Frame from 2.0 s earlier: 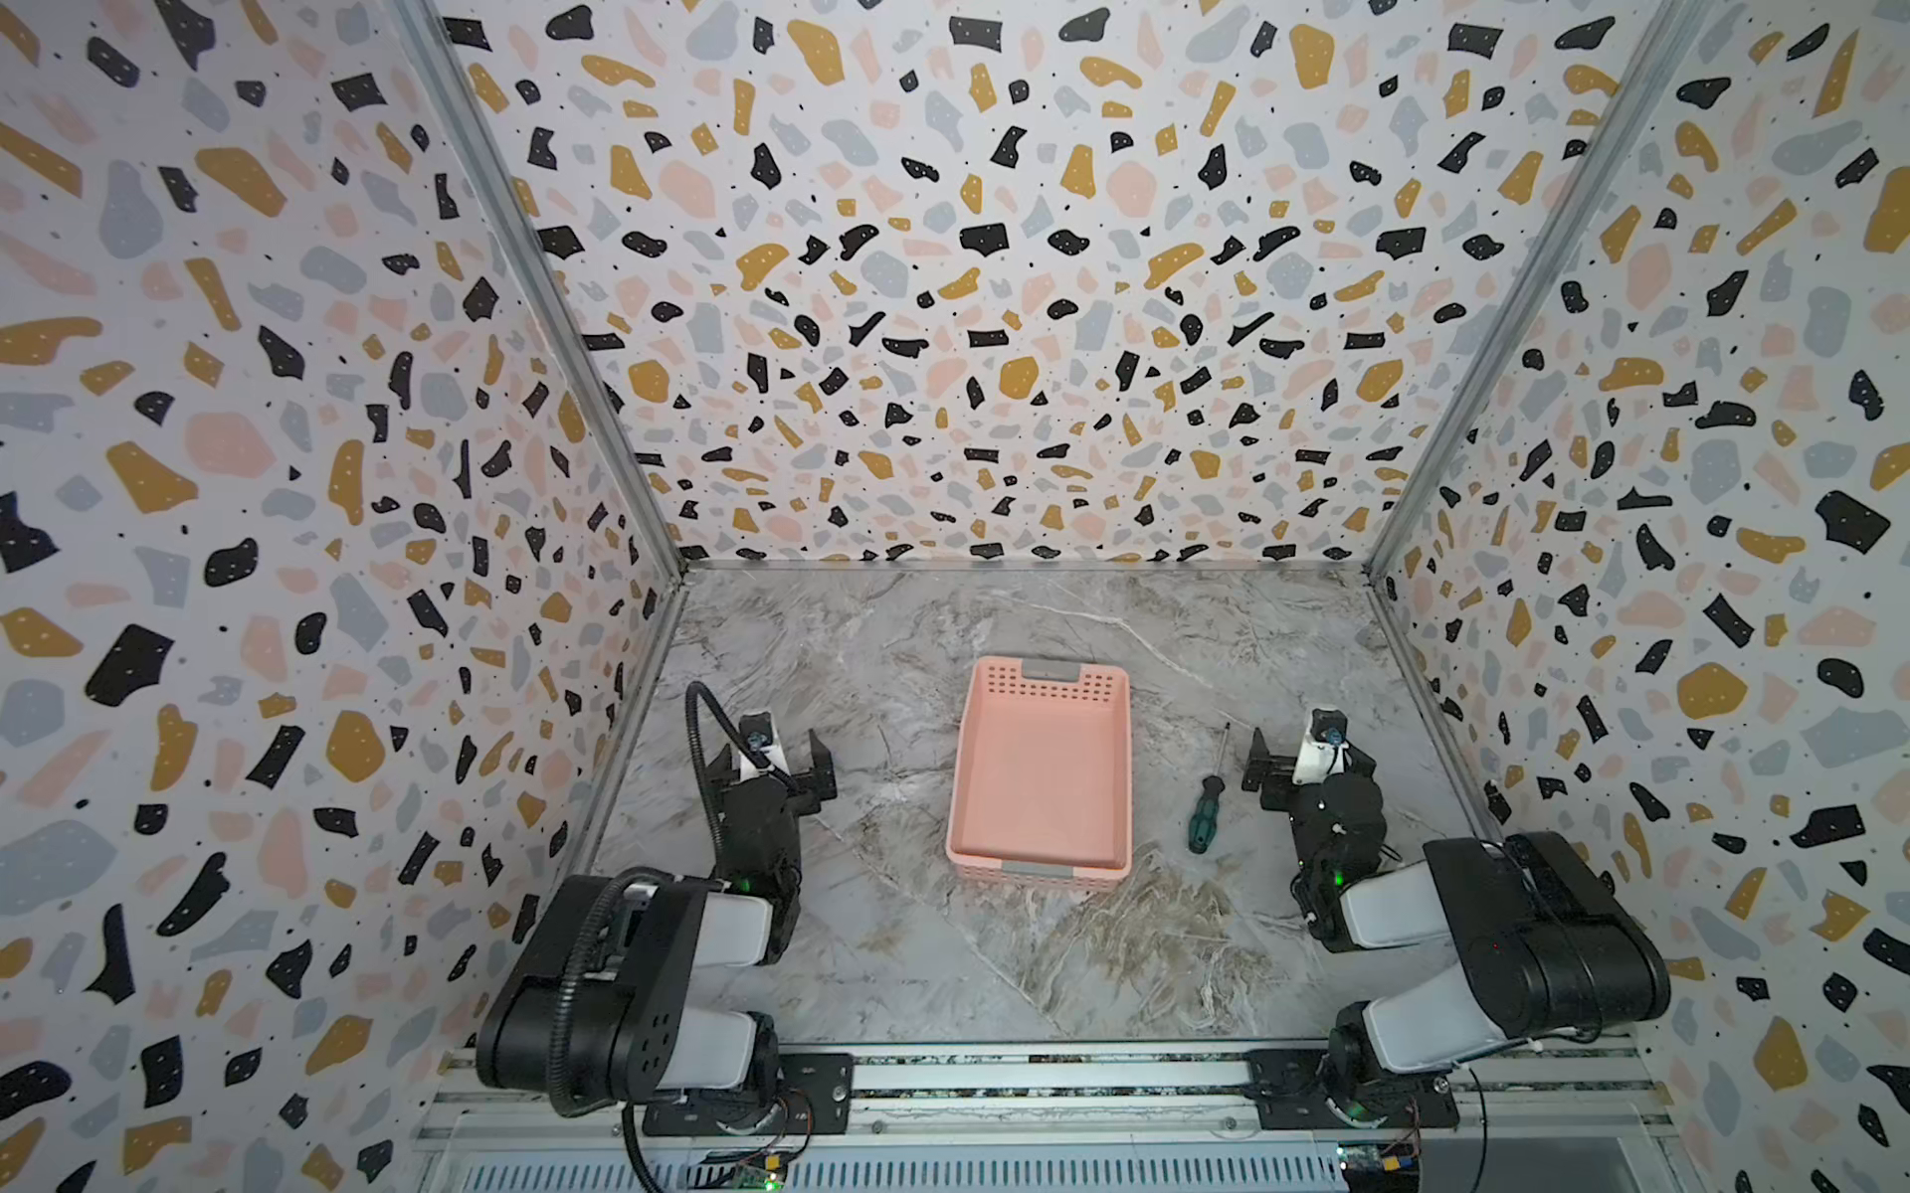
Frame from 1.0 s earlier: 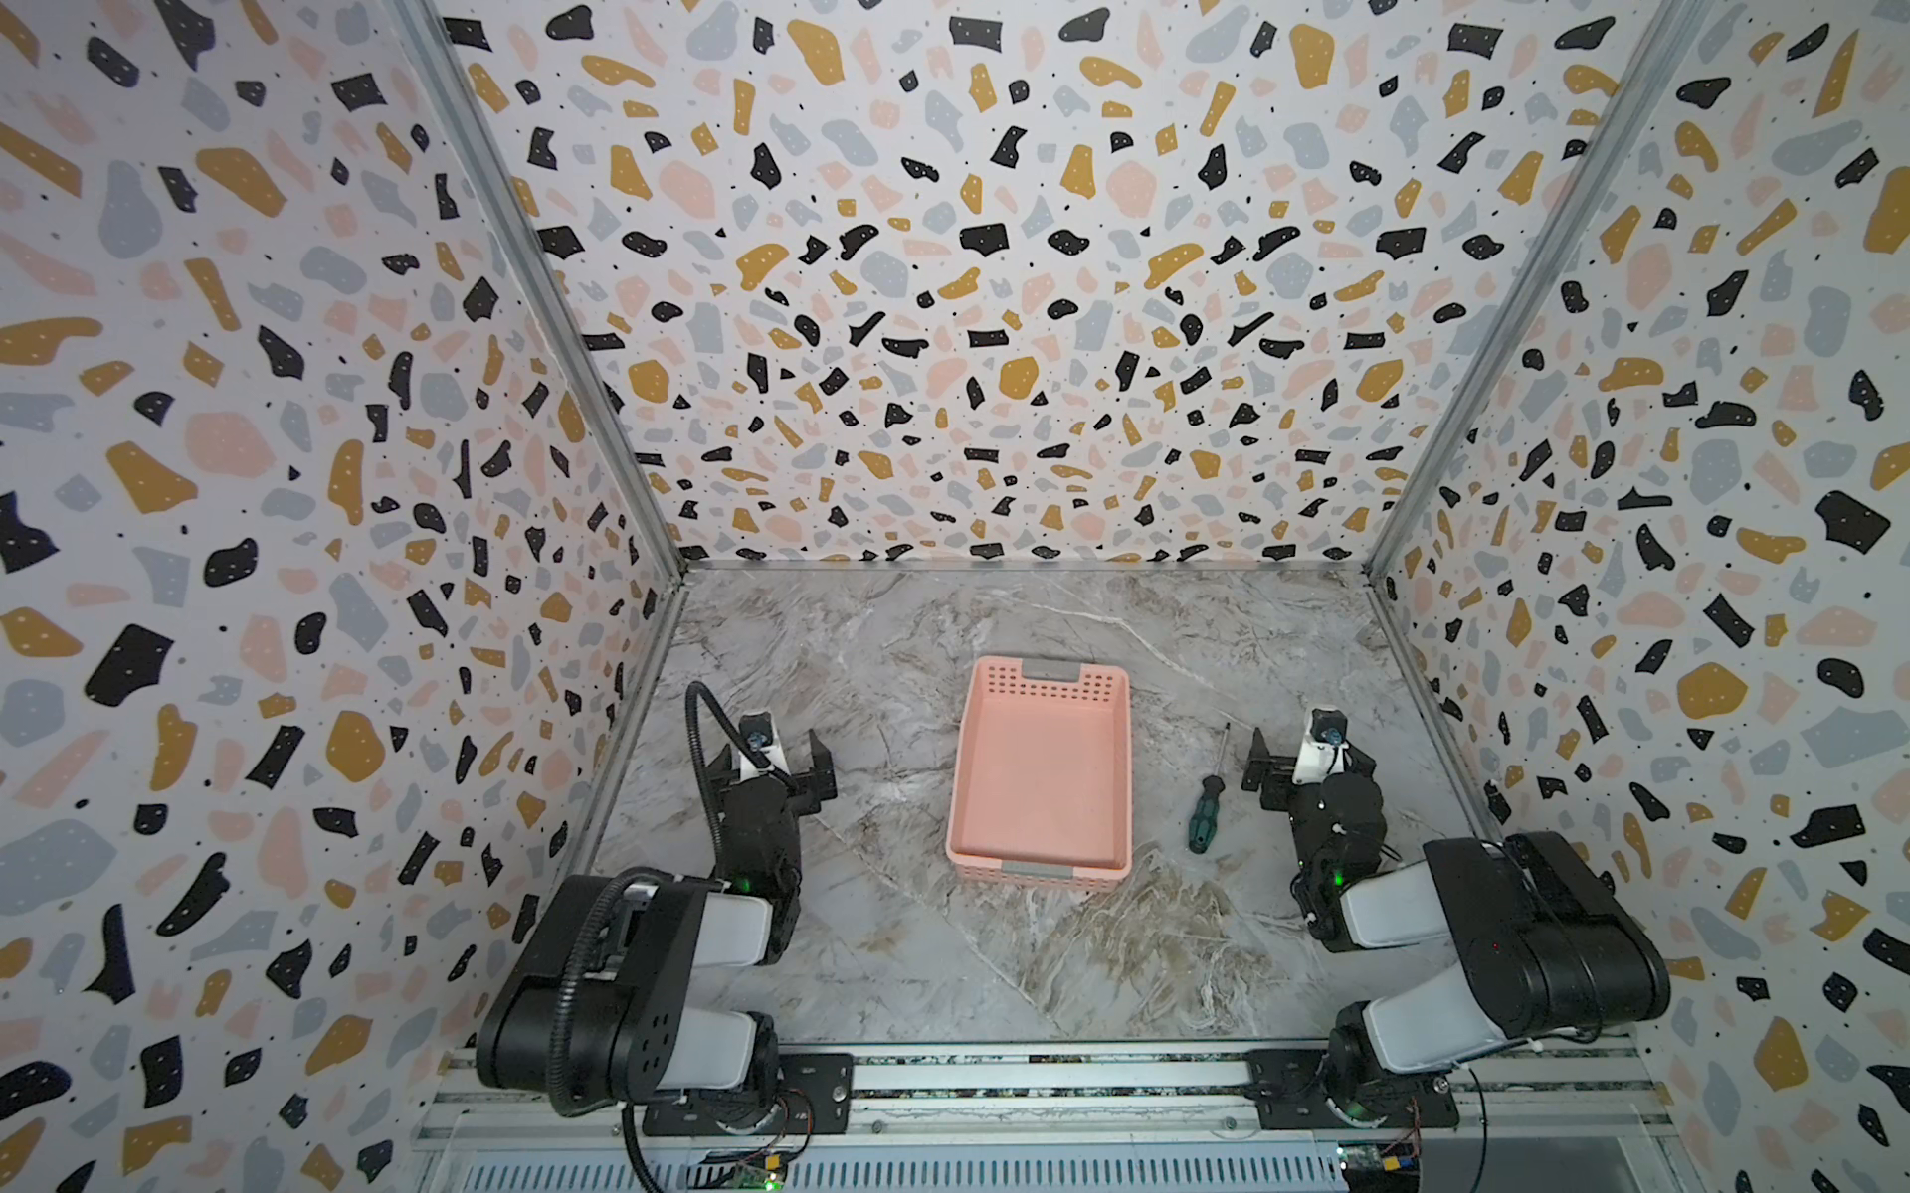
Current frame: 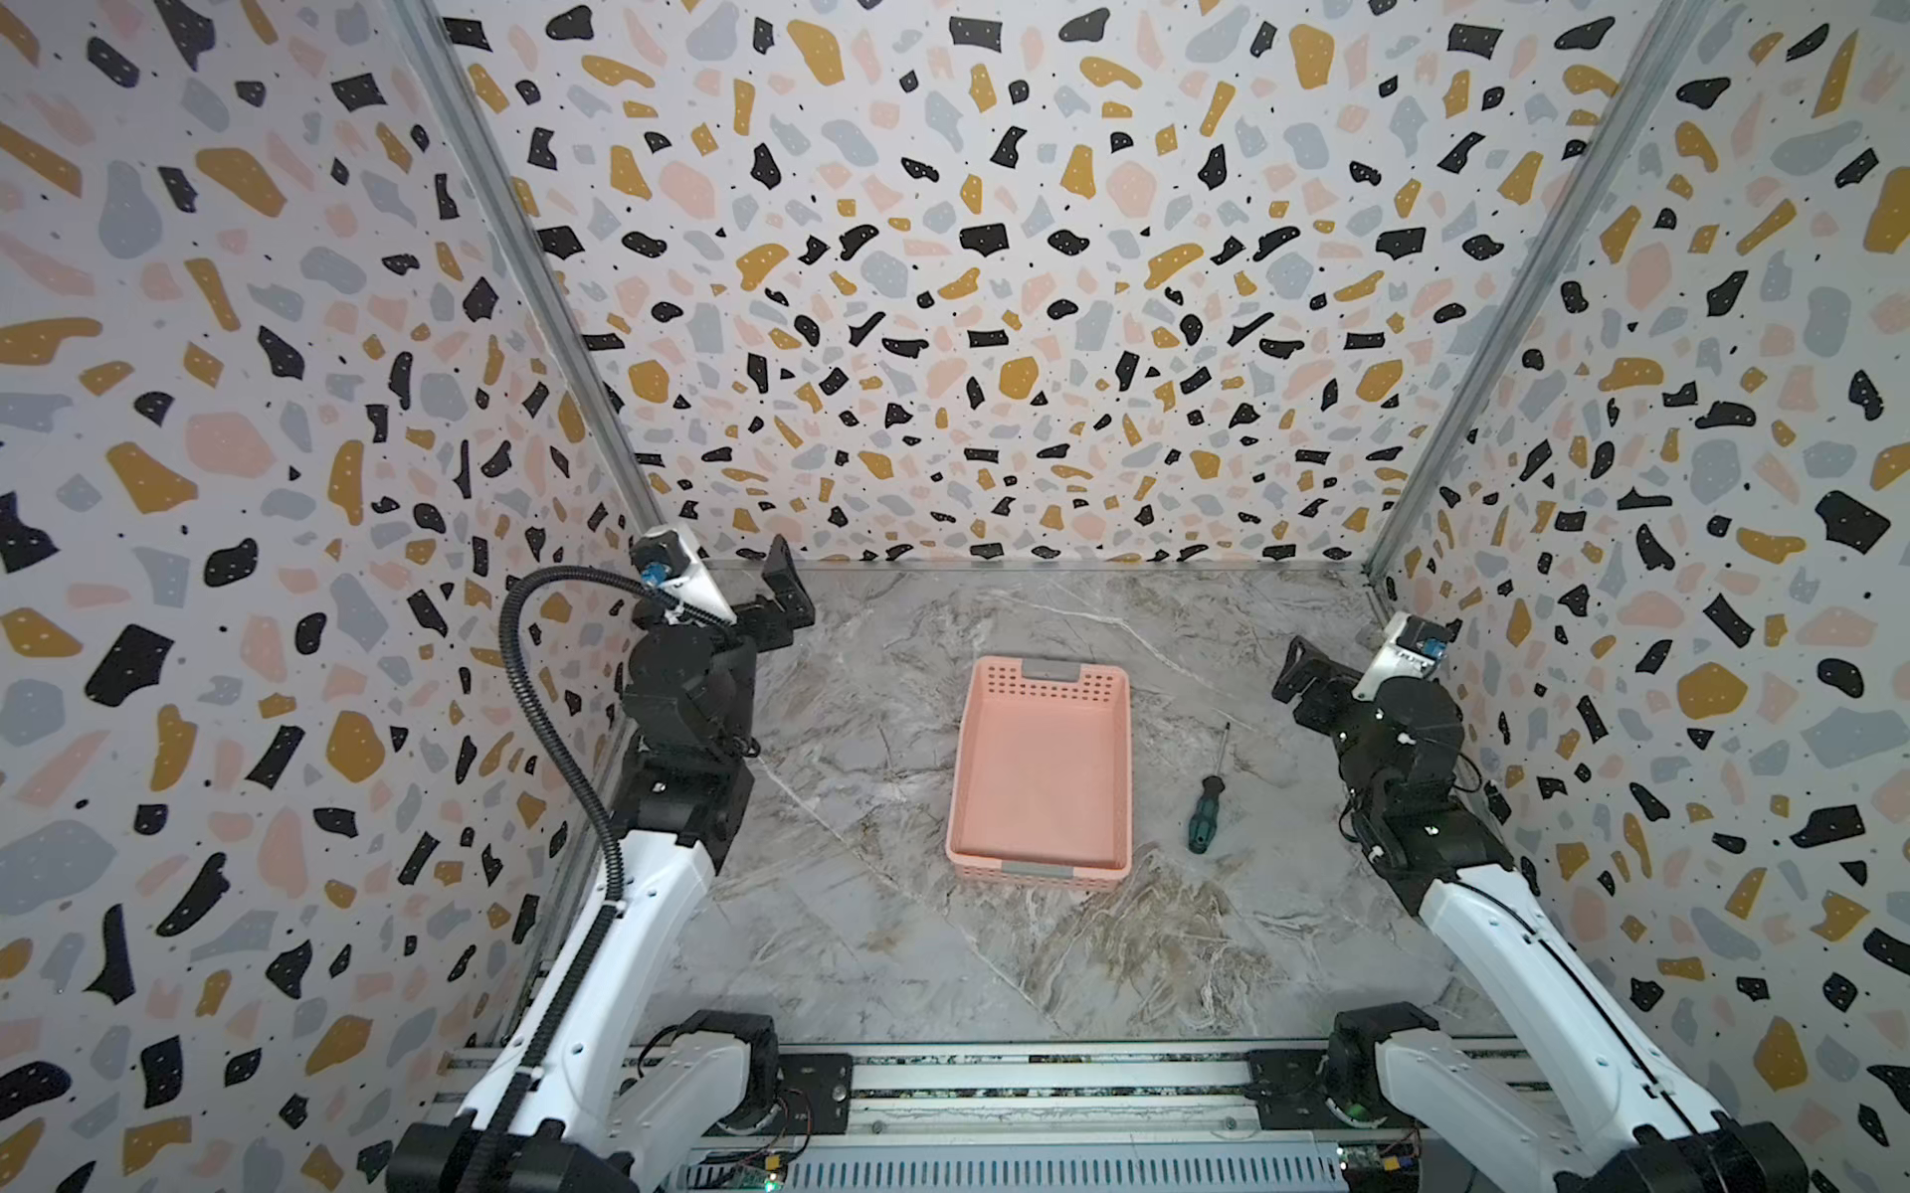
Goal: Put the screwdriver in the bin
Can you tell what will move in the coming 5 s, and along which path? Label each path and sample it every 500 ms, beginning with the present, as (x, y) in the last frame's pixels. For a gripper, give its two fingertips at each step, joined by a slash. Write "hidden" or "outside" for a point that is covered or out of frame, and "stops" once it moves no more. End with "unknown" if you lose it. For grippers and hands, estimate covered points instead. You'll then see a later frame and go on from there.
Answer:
green-handled screwdriver: (1209, 793) (1209, 793) hidden hidden (1209, 793) (1209, 793) (1209, 793) hidden (1155, 817) stops
left gripper: (683, 537)/(782, 537) (811, 631)/(854, 622) (851, 662)/(874, 653) stops
right gripper: (1295, 635)/(1382, 644) (1210, 774)/(1256, 781) (1179, 829)/(1215, 835) (1179, 832)/(1215, 838) (1179, 832)/(1215, 838) (1179, 832)/(1215, 838) (1182, 832)/(1213, 838) (1178, 816)/(1203, 824) (1150, 792)/(1174, 799) (1140, 814)/(1164, 820) (1130, 824)/(1154, 830)

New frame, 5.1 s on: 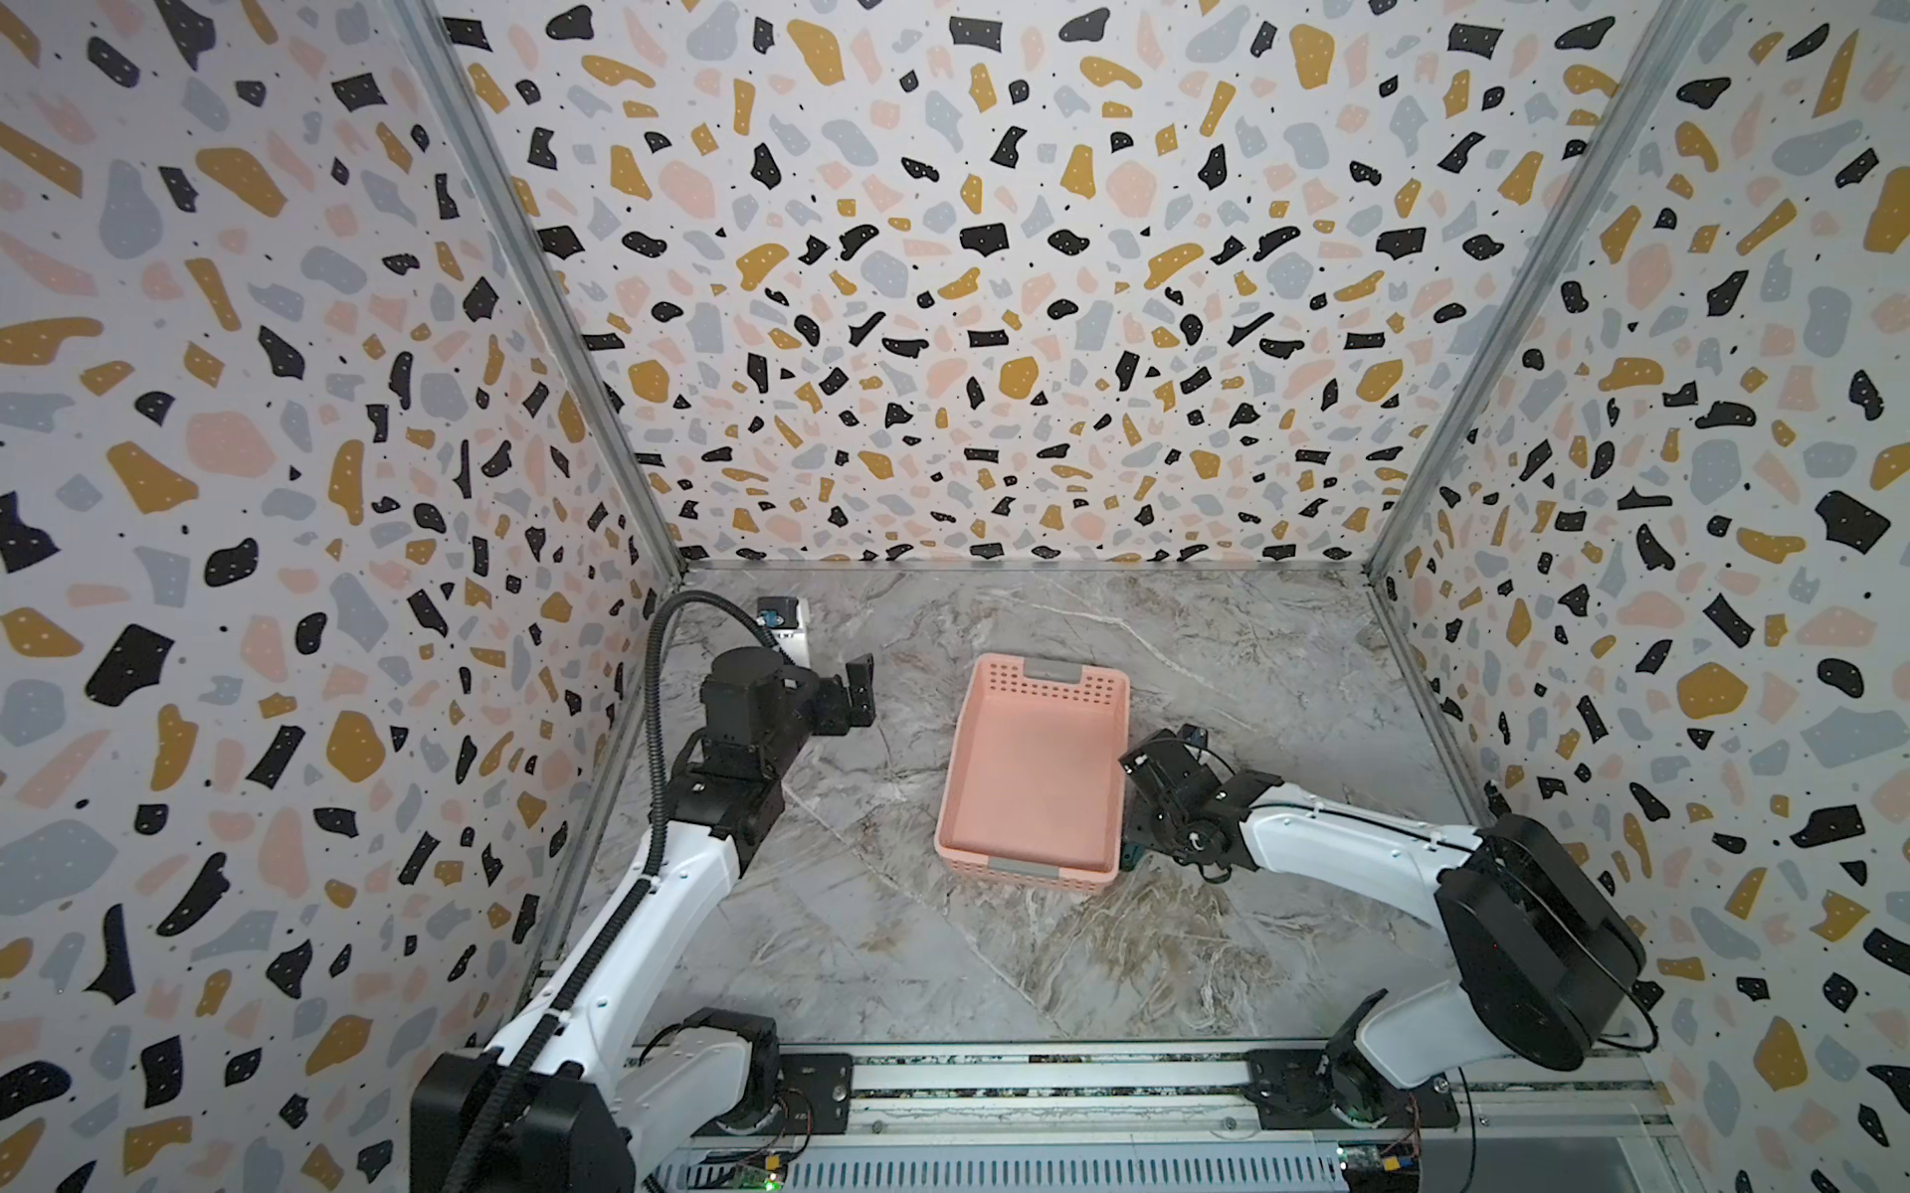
green-handled screwdriver: (1140, 817) (1140, 818) (1156, 820) (1160, 820) (1192, 801) (1101, 758) (1047, 787) (1036, 787) (1018, 784) (1038, 784) (1021, 784)
left gripper: (847, 665)/(871, 656) (847, 665)/(871, 656) (847, 665)/(871, 656) (847, 665)/(871, 656) (847, 665)/(871, 656) (847, 665)/(871, 656) (846, 664)/(870, 655) (842, 662)/(865, 650) (759, 674)/(831, 667) (711, 735)/(803, 720) (718, 747)/(805, 733)
right gripper: (1128, 826)/(1152, 832) (1122, 832)/(1149, 838) (1139, 832)/(1165, 838) (1142, 832)/(1169, 838) (1172, 815)/(1198, 821) (1083, 778)/(1110, 784) (1027, 799)/(1060, 802) (1009, 781)/(1054, 784) (1183, 654)/(1241, 661) (1264, 740)/(1353, 752) (1257, 744)/(1344, 753)

